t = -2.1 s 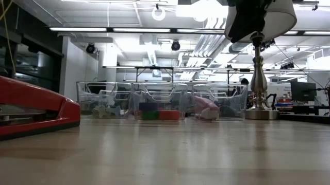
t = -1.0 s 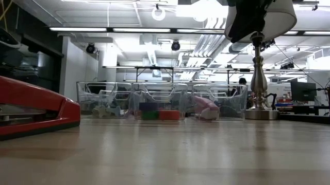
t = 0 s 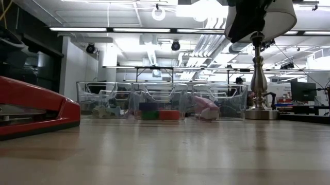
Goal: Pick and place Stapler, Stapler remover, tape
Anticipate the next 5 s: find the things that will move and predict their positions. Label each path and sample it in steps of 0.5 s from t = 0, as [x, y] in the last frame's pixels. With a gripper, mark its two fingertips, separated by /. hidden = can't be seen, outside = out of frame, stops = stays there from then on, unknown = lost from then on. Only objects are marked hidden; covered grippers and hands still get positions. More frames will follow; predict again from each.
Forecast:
beige staple remover: hidden hidden hidden [79, 83] [98, 76] [104, 84] [104, 96] [104, 100] [105, 104] [105, 106] [108, 107]
robot's left gripper: outside [4, 107]/[19, 107] [55, 101]/[65, 102] [89, 83]/[97, 81] [105, 78]/[112, 78] [109, 79]/[114, 79] [104, 95]/[109, 95] [108, 103]/[113, 104] [107, 104]/[114, 104] [107, 104]/[115, 105] [110, 95]/[122, 96]

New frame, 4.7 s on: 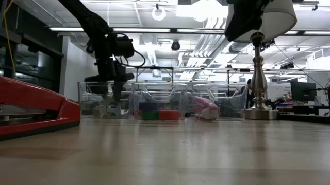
robot's left gripper: [109, 101]/[118, 102] [109, 90]/[121, 91] [99, 75]/[109, 75] [83, 56]/[91, 54] [60, 41]/[67, 35] [1, 49]/[7, 37] outside outside outside outside outside

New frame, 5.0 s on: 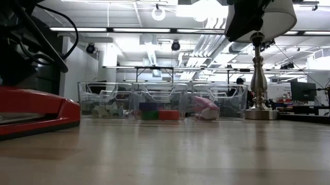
clear tape dispenser: hidden hidden hidden hidden hidden [22, 69] [73, 66] [122, 66] [114, 84] [112, 95] [113, 98]
robot's left gripper: outside outside outside outside outside outside [85, 79]/[93, 75] [121, 69]/[129, 65] [112, 90]/[120, 88] [110, 99]/[118, 99] [108, 99]/[120, 98]

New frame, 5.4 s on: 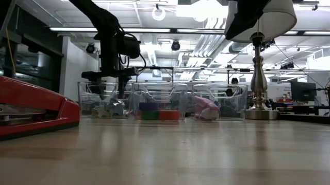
robot's left gripper: [104, 99]/[121, 98] [101, 87]/[118, 87] [98, 73]/[115, 74] [92, 65]/[111, 65] [77, 55]/[101, 56] [64, 62]/[92, 63] [41, 91]/[82, 94] [35, 117]/[80, 117] [22, 122]/[64, 121] [18, 137]/[59, 137] [9, 140]/[49, 142]

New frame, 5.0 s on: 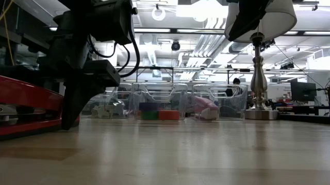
red stapler: [31, 108] [31, 108] [32, 108] [39, 105] [58, 96] [98, 75] [138, 50] [154, 30] [170, 11] [177, 2] [184, 4]
robot's left gripper: [9, 140]/[49, 142] [6, 140]/[47, 143] [8, 140]/[35, 142] [27, 130]/[50, 131] [74, 115]/[95, 110] [117, 92]/[136, 85] [155, 54]/[170, 44] [168, 25]/[180, 16] [176, 8]/outside outside outside
robot's right gripper: [230, 37]/[230, 41] [230, 37]/[230, 41] [230, 37]/[230, 41] [230, 37]/[230, 41] [230, 36]/[229, 41] [231, 35]/[229, 40] [229, 25]/[226, 33] [219, 8]/[215, 22] [199, 6]/[195, 23] outside/[183, 1] outside/[183, 9]

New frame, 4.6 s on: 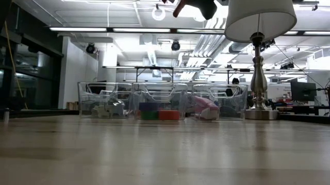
red stapler: [178, 1] [185, 5] [194, 2] [201, 1] [204, 0] [205, 1] [206, 2] [209, 7] [209, 17] [208, 37] [210, 64]
robot's left gripper: outside outside outside outside outside outside outside outside outside [137, 10]/[146, 8] [141, 24]/[143, 16]
robot's right gripper: outside outside/[184, 13] outside/[186, 3] outside outside outside outside outside [188, 10]/[187, 19] [191, 44]/[194, 50] [199, 74]/[205, 78]

